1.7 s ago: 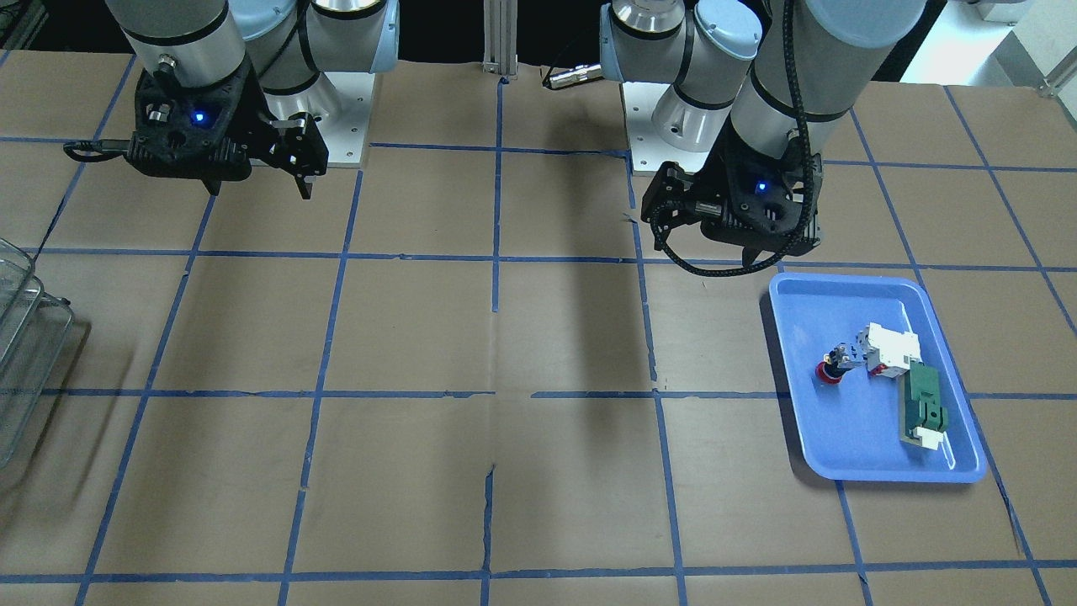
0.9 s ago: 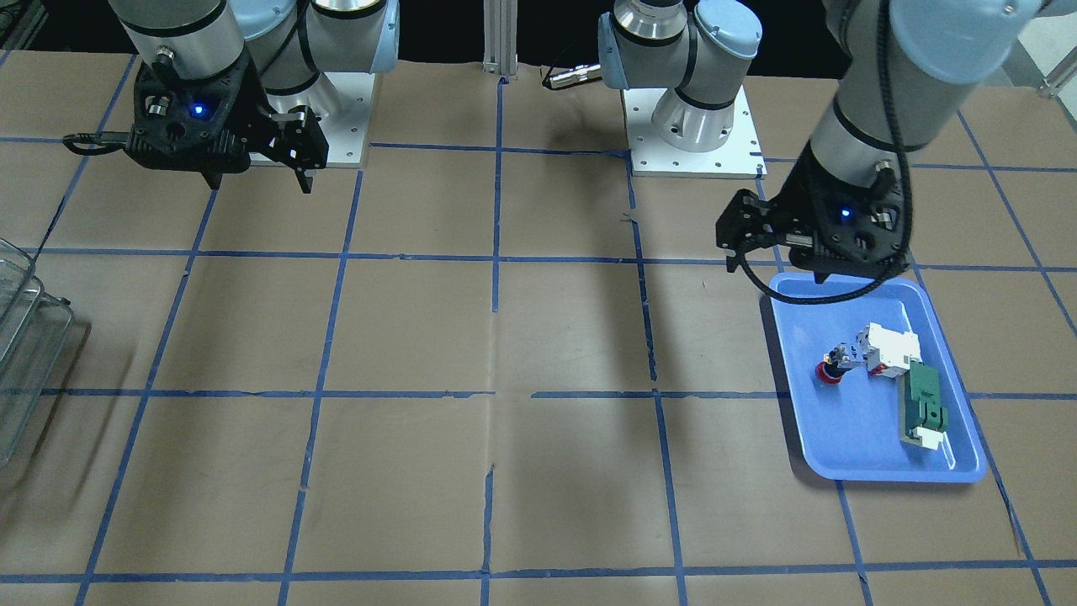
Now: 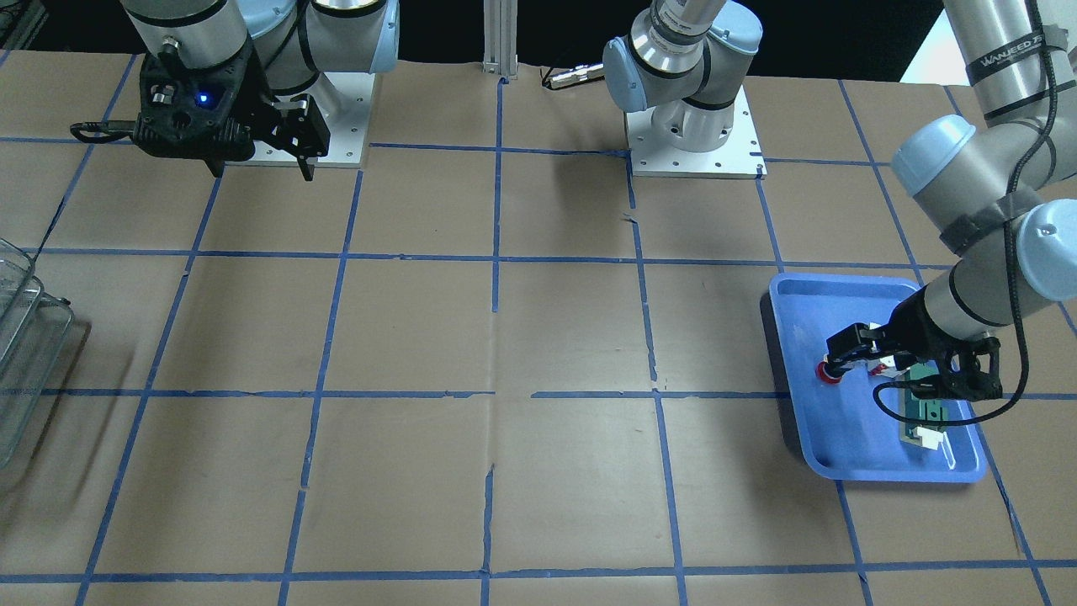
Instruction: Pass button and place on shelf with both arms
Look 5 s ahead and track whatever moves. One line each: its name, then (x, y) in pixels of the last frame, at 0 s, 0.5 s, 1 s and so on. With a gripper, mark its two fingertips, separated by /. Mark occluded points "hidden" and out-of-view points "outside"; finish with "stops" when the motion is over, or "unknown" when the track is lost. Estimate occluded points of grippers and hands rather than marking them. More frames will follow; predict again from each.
red push button: (840, 360) (840, 360) (840, 360) (756, 347) (670, 334) (584, 320) (498, 302) (412, 283) (389, 273) (383, 264) (380, 257)
robot's left gripper: (891, 363)/(831, 363) (880, 362)/(825, 363) (859, 362)/(826, 362) (848, 358)/(825, 358) (770, 345)/(751, 340) (610, 321)/(594, 310) (491, 295)/(473, 283) (433, 285)/(412, 271) (411, 276)/(390, 260) (406, 264)/(386, 248) (406, 262)/(386, 246)
robot's right gripper: (307, 175)/(224, 171) (312, 169)/(231, 165) (314, 170)/(234, 165) (340, 182)/(263, 178) (364, 185)/(294, 179) (341, 208)/(286, 195) (338, 224)/(313, 190) (345, 247)/(339, 200) (355, 283)/(352, 231) (357, 306)/(357, 248) (365, 307)/(365, 247)

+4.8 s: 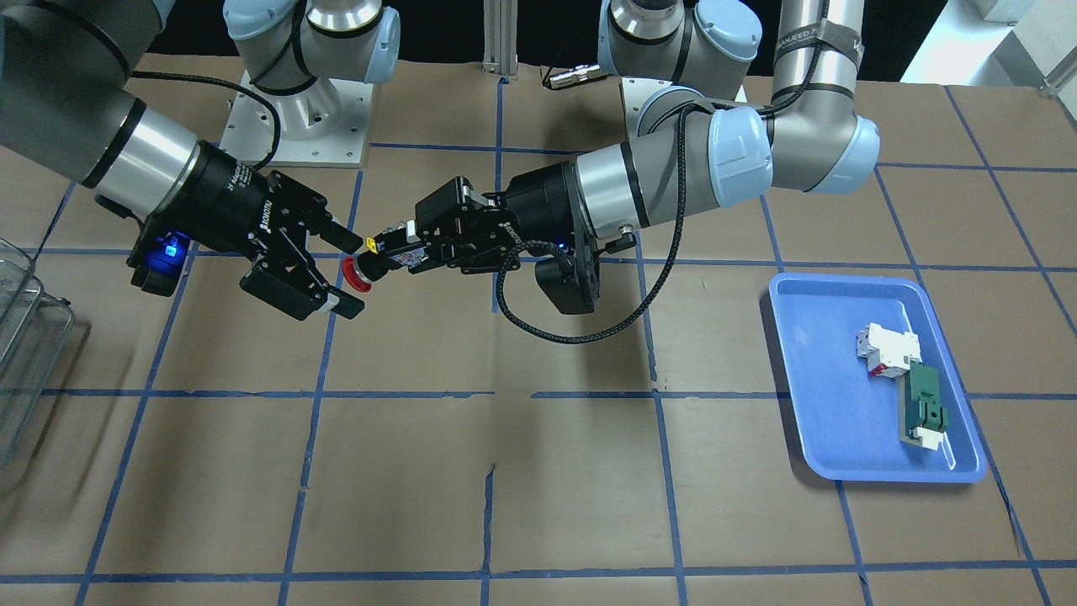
red push button: (380, 259) (380, 255) (379, 250) (378, 247) (376, 246) (317, 261) hidden hidden hidden hidden hidden
robot's left gripper: (406, 262)/(386, 246) (406, 262)/(386, 246) (405, 258)/(385, 242) (405, 256)/(385, 240) (427, 263)/(384, 228) (462, 279)/(421, 250) (510, 300)/(461, 288) (568, 302)/(508, 309) (662, 274)/(588, 277) (710, 260)/(631, 252) (727, 257)/(647, 248)
robot's right gripper: (359, 308)/(359, 249) (379, 303)/(376, 244) (388, 297)/(384, 247) (394, 281)/(392, 265) (391, 276)/(391, 271) (342, 294)/(341, 289) (205, 319)/(203, 317) (45, 328)/(41, 327) outside outside outside

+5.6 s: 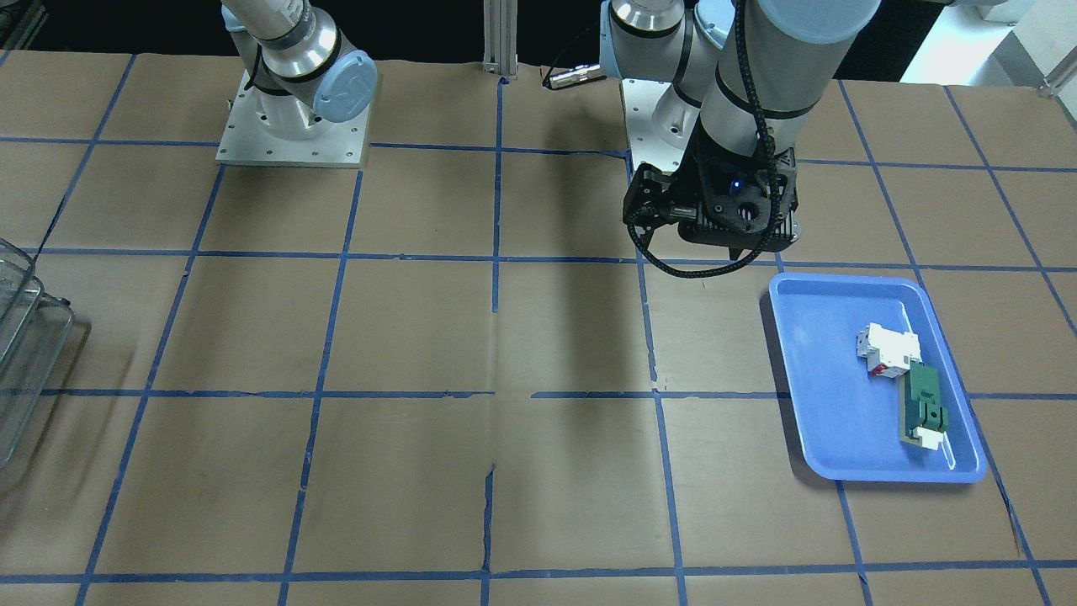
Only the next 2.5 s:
robot's right gripper: outside outside (167, 235)/(79, 226) (305, 210)/(218, 197) (291, 192)/(210, 177) (286, 172)/(207, 157)

